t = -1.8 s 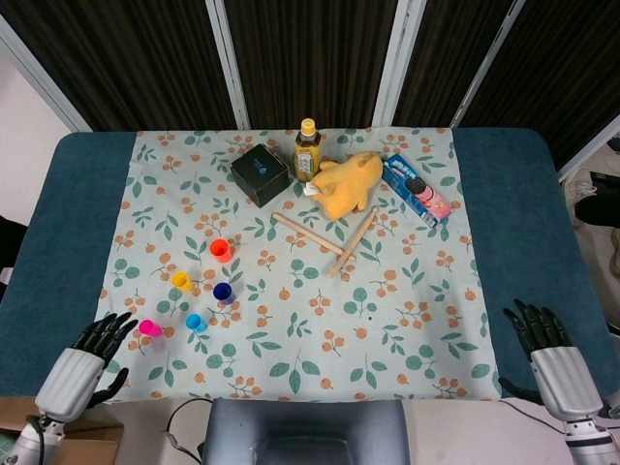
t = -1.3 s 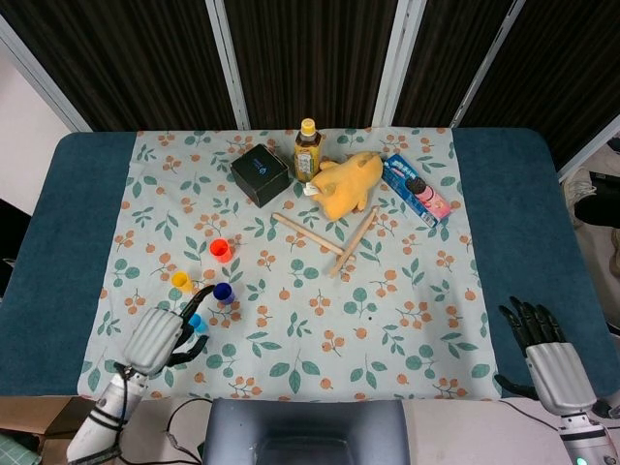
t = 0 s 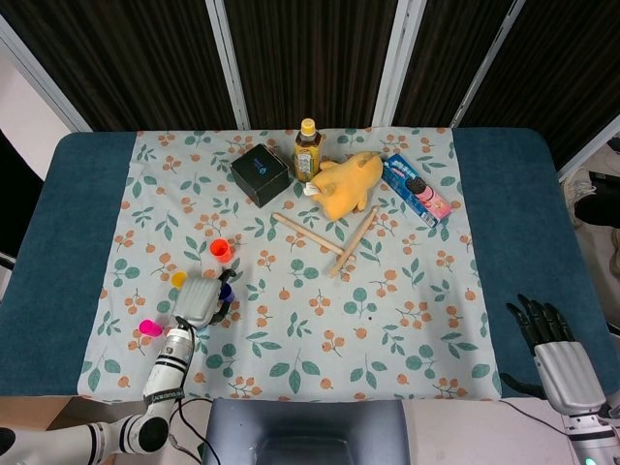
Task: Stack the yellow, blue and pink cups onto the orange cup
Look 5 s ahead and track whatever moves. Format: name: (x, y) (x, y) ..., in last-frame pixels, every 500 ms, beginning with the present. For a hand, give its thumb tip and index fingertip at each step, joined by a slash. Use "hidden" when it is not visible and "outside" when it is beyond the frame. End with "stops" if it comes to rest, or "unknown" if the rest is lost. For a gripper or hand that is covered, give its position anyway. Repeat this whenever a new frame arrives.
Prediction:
dark blue cup: (224, 294) (222, 293) (220, 271) (219, 241) (220, 246) stops
yellow cup: (182, 282) (182, 282) (182, 282) (182, 282) hidden hidden (182, 282) (182, 282) (181, 279) (189, 265) (216, 242)
left robot hand: (228, 301)/(235, 274) (219, 301)/(225, 281) (219, 280)/(222, 259) (218, 250)/(220, 229) (218, 254)/(221, 235) (204, 272)/(208, 243) (189, 289)/(194, 252) (185, 292)/(191, 268) (184, 287)/(187, 270) (193, 273)/(196, 256) (219, 250)/(221, 233)

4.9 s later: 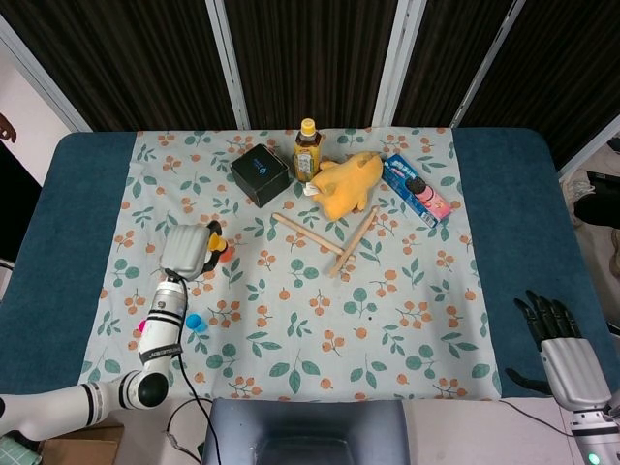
light blue cup: (196, 324) (196, 324) (196, 324) (196, 324) (196, 324) (196, 324) (196, 323) (195, 320) (204, 289) (219, 247) (221, 232)
left robot hand: (217, 251)/(220, 233) (225, 248)/(228, 231) (223, 254)/(228, 222) (220, 287)/(229, 244) (213, 331)/(227, 285) (201, 335)/(212, 299) (196, 331)/(205, 309) (195, 328)/(202, 311) (205, 297)/(211, 280) (222, 256)/(226, 239) (227, 241)/(229, 225)

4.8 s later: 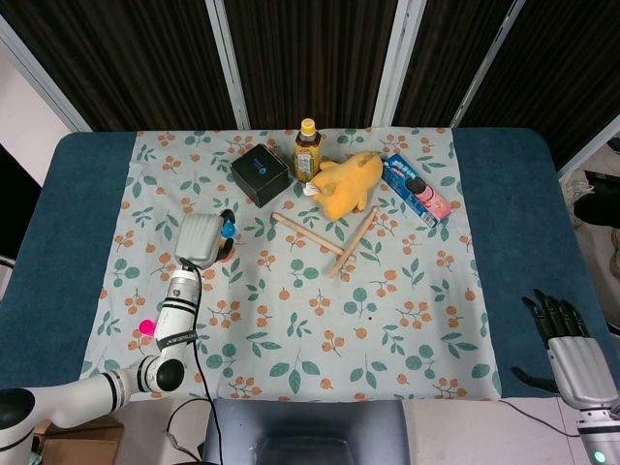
light blue cup: (225, 229) (216, 236) (219, 244) stops
pink cup: (150, 328) (150, 328) (150, 328) (150, 328) (150, 328) (150, 328) (150, 328) (149, 328) (150, 297) (194, 245) (208, 232)
left robot hand: (231, 238)/(233, 222) (222, 245)/(223, 229) (220, 253)/(226, 222) (203, 286)/(210, 238) (164, 325)/(170, 279) (151, 334)/(159, 303) (149, 335)/(155, 314) (148, 336)/(152, 320) (149, 305)/(153, 289) (194, 253)/(196, 236) (209, 239)/(210, 223)
right robot hand: (512, 367)/(522, 297) (511, 367)/(520, 297) (511, 367)/(520, 297) (500, 373)/(505, 303) (493, 375)/(496, 306) (490, 374)/(492, 305) (490, 374)/(492, 305) (490, 374)/(491, 305) (490, 374)/(493, 305) (496, 369)/(500, 300) (504, 366)/(511, 296)

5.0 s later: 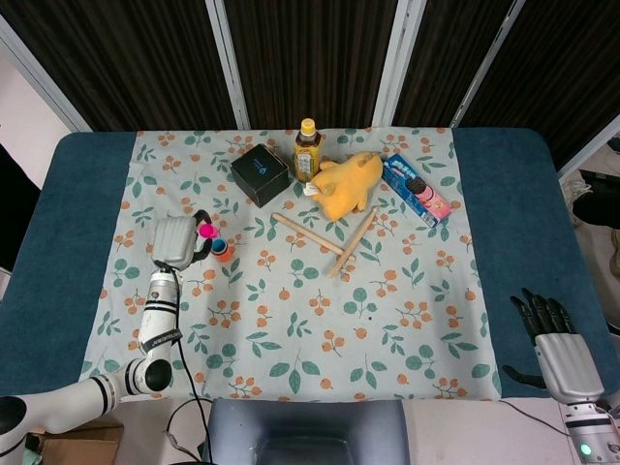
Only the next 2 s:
pink cup: (208, 232) (214, 243) (217, 245) stops
left robot hand: (209, 239)/(210, 223) (214, 252)/(216, 234) (216, 257)/(218, 221) (188, 293)/(189, 244) (145, 343)/(144, 291)
right robot hand: (504, 366)/(511, 296) (504, 366)/(511, 296) (504, 367)/(511, 297) (499, 372)/(504, 302) (491, 377)/(493, 308)

